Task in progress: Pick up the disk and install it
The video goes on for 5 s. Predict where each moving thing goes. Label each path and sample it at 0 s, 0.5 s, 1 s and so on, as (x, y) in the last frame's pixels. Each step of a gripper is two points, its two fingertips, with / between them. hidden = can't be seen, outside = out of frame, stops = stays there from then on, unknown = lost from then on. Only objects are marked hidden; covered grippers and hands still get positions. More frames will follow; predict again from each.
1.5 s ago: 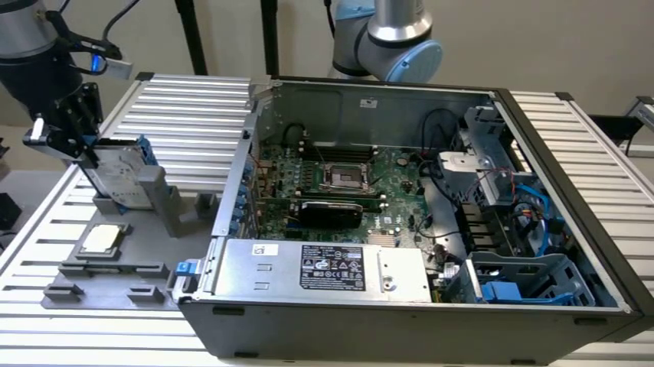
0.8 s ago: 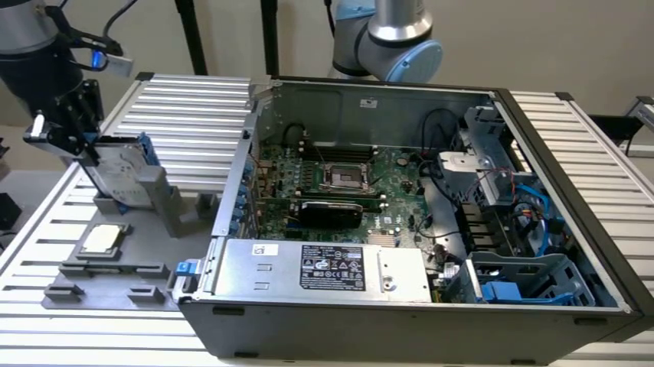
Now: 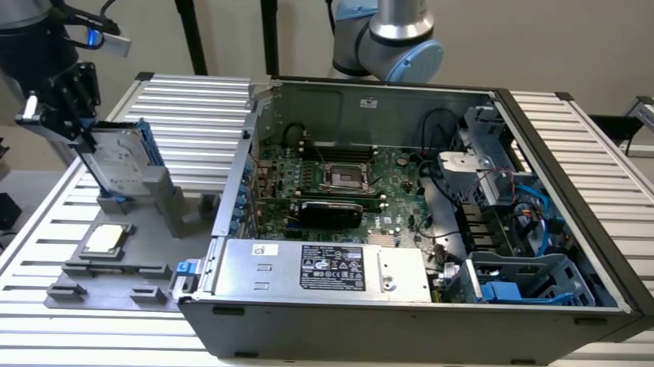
hard disk in blue caddy: (124, 161) (126, 149) (129, 136) (132, 124) (134, 112) (145, 99) (158, 85) (171, 69) (187, 61) (205, 57) (223, 54)
gripper: (95, 140)/(88, 151) (92, 128)/(85, 139) (90, 115)/(82, 125) (93, 100)/(86, 111) (102, 86)/(95, 97) (115, 73)/(108, 83) (128, 57)/(121, 67) (141, 39)/(134, 49) (155, 21)/(148, 31) (171, 9)/(165, 18) (190, 6)/(185, 16)

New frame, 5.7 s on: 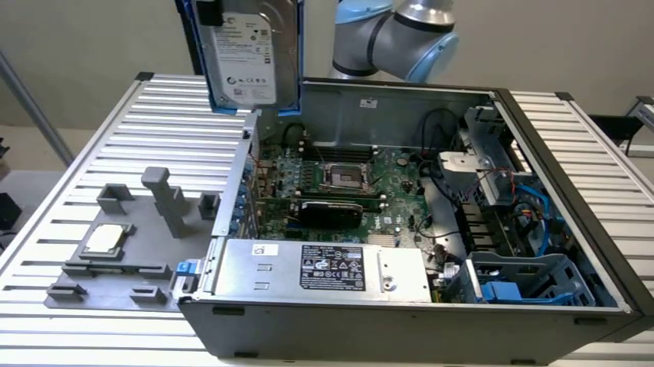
hard disk in blue caddy: (248, 49) (270, 53) (292, 57) (313, 61) (334, 66) (354, 73) (374, 80) (394, 88) (413, 96) (431, 107) (450, 118)
gripper: (219, 12)/(215, 22) (240, 16)/(237, 27) (262, 21)/(259, 32) (284, 26)/(283, 38) (306, 32)/(306, 44) (327, 38)/(327, 50) (345, 45)/(346, 58) (362, 52)/(365, 67) (379, 61)/(382, 76) (395, 71)/(400, 87) (413, 83)/(418, 100)

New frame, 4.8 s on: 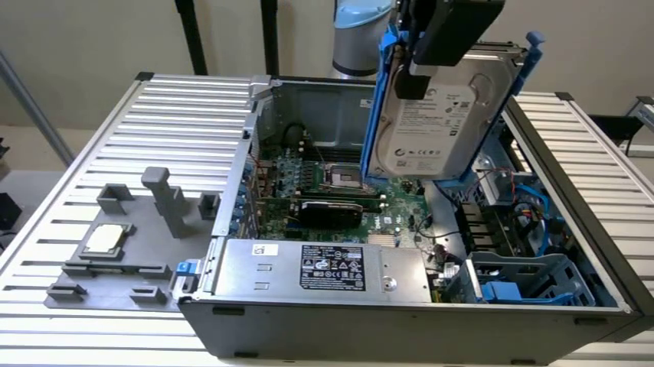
hard disk in blue caddy: (441, 113) (463, 126) (485, 139) (507, 152) (531, 162) (554, 172) (573, 182) (581, 189) (587, 194) (587, 194) (590, 198)
gripper: (406, 78)/(411, 95) (426, 92)/(432, 109) (449, 105)/(457, 124) (475, 118)/(484, 137) (503, 129)/(514, 149) (531, 140)/(543, 161) (554, 146)/(568, 168) (572, 155)/(587, 177) stops

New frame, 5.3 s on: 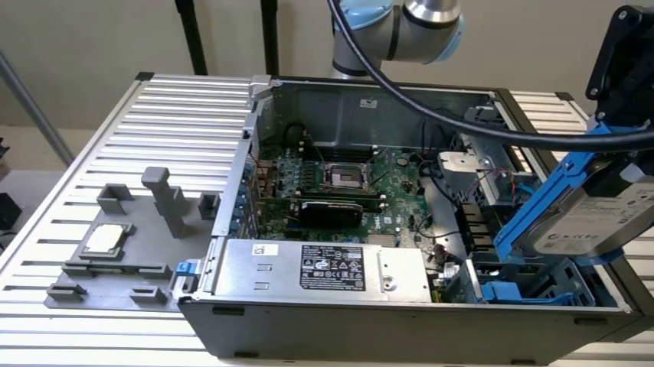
hard disk in blue caddy: (593, 202) (589, 206) (581, 210) (574, 216) (568, 221) (564, 224) (561, 227) (561, 229) (560, 230) stops
gripper: (580, 163)/(595, 186) (579, 169)/(594, 192) (570, 175)/(584, 197) (559, 178)/(572, 200) (553, 186)/(566, 208) (550, 190)/(562, 212) (547, 193)/(559, 215) (547, 195)/(559, 216) (546, 196)/(558, 218) stops

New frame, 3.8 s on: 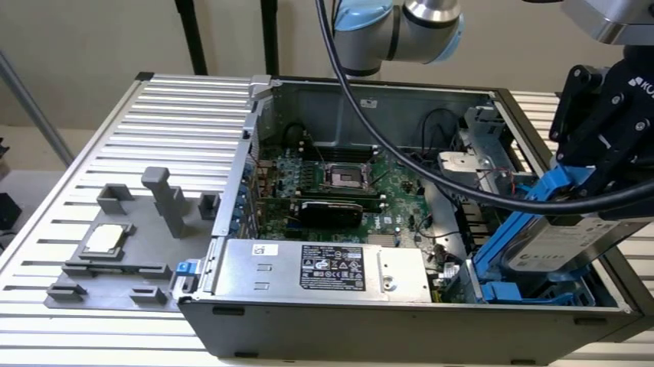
hard disk in blue caddy: (561, 229) (559, 231) (558, 232) (556, 233) (555, 234) (552, 237) (548, 239) (532, 262) (514, 286) stops
gripper: (547, 195)/(559, 217) (545, 197)/(557, 219) (544, 199)/(556, 221) (542, 201)/(554, 223) (540, 203)/(551, 224) (537, 205)/(548, 226) (535, 207)/(545, 229) (532, 209)/(543, 231) (530, 207)/(543, 236) (536, 208)/(550, 237) (545, 208)/(559, 236)

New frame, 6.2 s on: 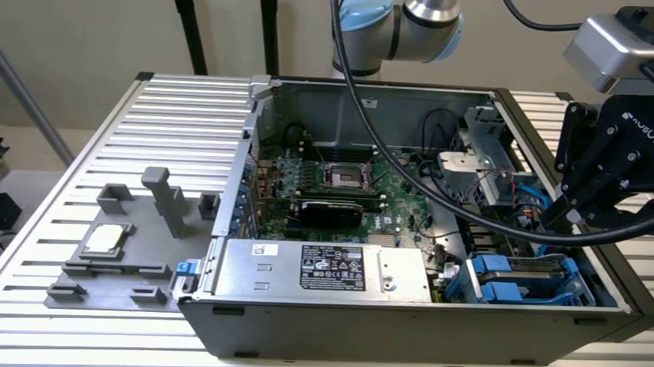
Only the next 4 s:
gripper: (550, 220)/(552, 223) (550, 220)/(552, 223) (558, 219)/(560, 222) (565, 214)/(566, 217) (561, 211)/(563, 214) (556, 217)/(557, 220) (551, 222)/(552, 225) (545, 226)/(547, 229) (539, 228)/(540, 231)

